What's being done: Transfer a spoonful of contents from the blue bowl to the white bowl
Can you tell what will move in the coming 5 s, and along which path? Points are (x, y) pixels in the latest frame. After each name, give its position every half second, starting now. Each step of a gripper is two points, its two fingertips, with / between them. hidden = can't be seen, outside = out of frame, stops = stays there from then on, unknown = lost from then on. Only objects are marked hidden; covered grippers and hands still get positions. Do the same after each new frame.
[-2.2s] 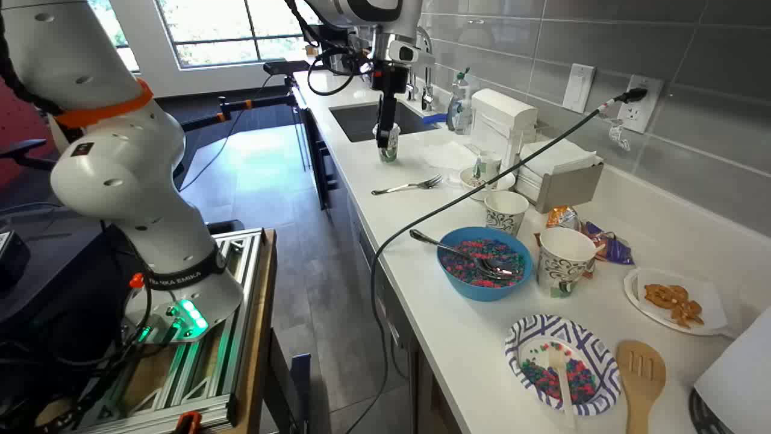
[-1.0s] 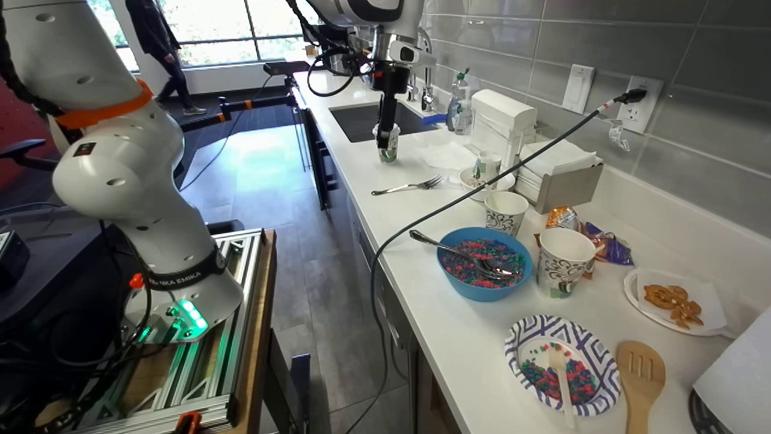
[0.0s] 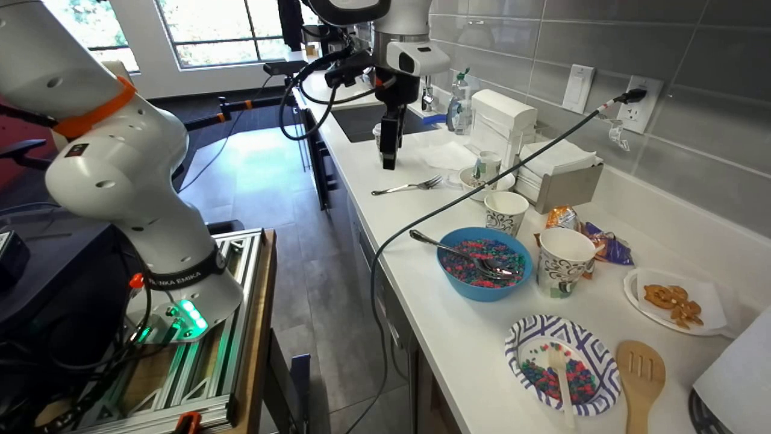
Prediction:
metal spoon: (467, 257) (467, 257) (467, 257) (467, 257) (467, 257) (467, 257) (467, 257) (467, 257) (467, 257) (469, 250) (465, 241)
gripper: (389, 169)/(395, 149) (393, 198)/(403, 171) (421, 227)/(429, 198) (428, 232)/(436, 202) (452, 244)/(459, 213) (456, 259)/(464, 227) (462, 265)/(468, 238) (465, 266)/(469, 252) (463, 267)/(466, 256) (465, 260)/(466, 257) (462, 250)/(463, 246)

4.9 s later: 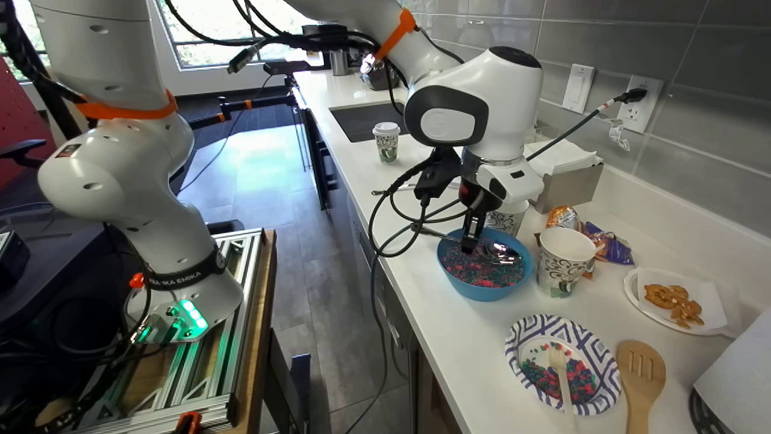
metal spoon: (470, 245) (451, 229) (438, 211) (443, 213) (451, 217) (458, 219) (459, 236) (464, 246) (470, 252) stops
gripper: (466, 253)/(467, 249) (444, 238)/(445, 234) (433, 219)/(435, 216) (433, 221)/(436, 217) (441, 217)/(444, 213) (446, 215)/(449, 212) (451, 228)/(454, 224) (455, 237)/(459, 233) (463, 245)/(466, 241) (468, 252)/(471, 248) (467, 254)/(470, 251)

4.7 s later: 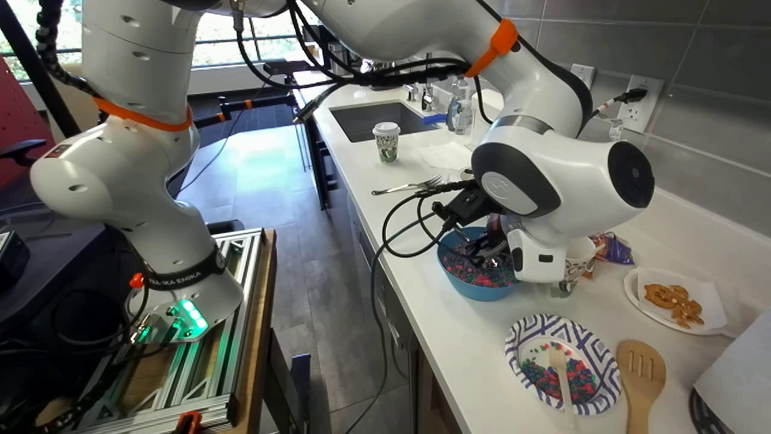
metal spoon: (473, 250) (471, 250) (468, 250) (466, 248) (464, 247) (461, 243) (461, 239) (460, 235) (464, 230) (470, 233) (476, 239)
spoonful of colorful candy: (494, 271) (494, 272) (494, 272) (494, 271) (495, 268) (494, 264) (496, 260) (497, 256) (501, 252) (509, 257) (518, 267)
gripper: (468, 253)/(471, 249) (467, 255)/(469, 252) (466, 257)/(469, 254) (467, 258)/(469, 255) (463, 257)/(466, 254) (461, 253)/(463, 250) (462, 247)/(464, 244) (457, 244)/(459, 241) (460, 239)/(462, 236) (467, 244)/(470, 240) (475, 250)/(478, 247)

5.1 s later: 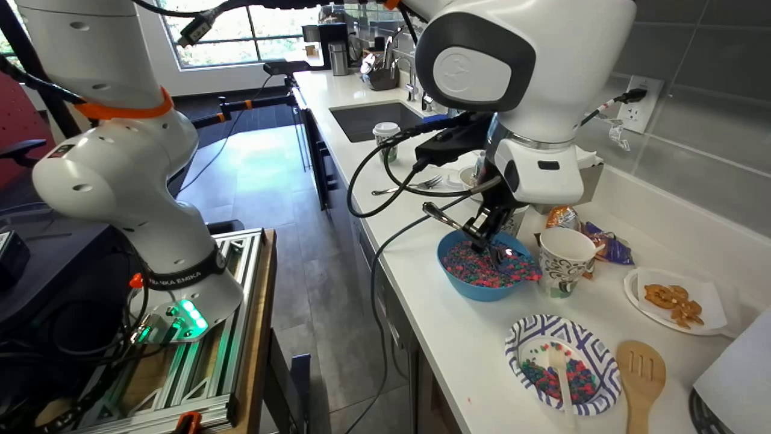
metal spoon: (478, 241) (493, 256) (508, 277) (514, 282) (518, 286) (520, 290) (522, 294) stops
spoonful of colorful candy: (520, 270) (536, 288) (551, 309) (554, 319) (553, 329) (552, 340) (550, 350) (548, 355) stops
gripper: (476, 252)/(479, 249) (485, 264)/(489, 261) (500, 284)/(503, 280) (508, 296)/(511, 292) (507, 294)/(511, 290) (510, 298)/(514, 294) (513, 296)/(517, 291) (508, 284)/(511, 279) (506, 282)/(510, 277) (508, 283)/(513, 278) (515, 279)/(520, 274)

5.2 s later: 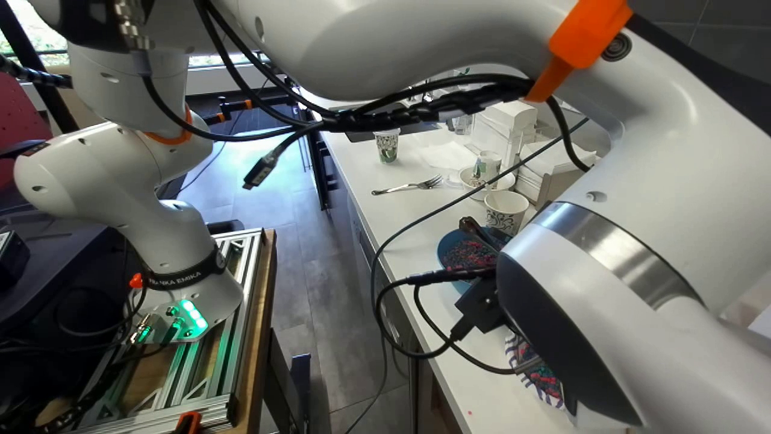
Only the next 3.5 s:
metal spoon: (519, 297) (515, 282) (505, 251) (488, 247) (470, 243) (455, 239) (460, 247) (466, 254)
gripper: (513, 279)/(518, 274) (502, 269)/(505, 264) (494, 257)/(496, 252) (454, 240)/(456, 236) (437, 241)/(439, 238) (444, 248)/(445, 244) (454, 254)/(456, 249) (462, 250)/(468, 228)

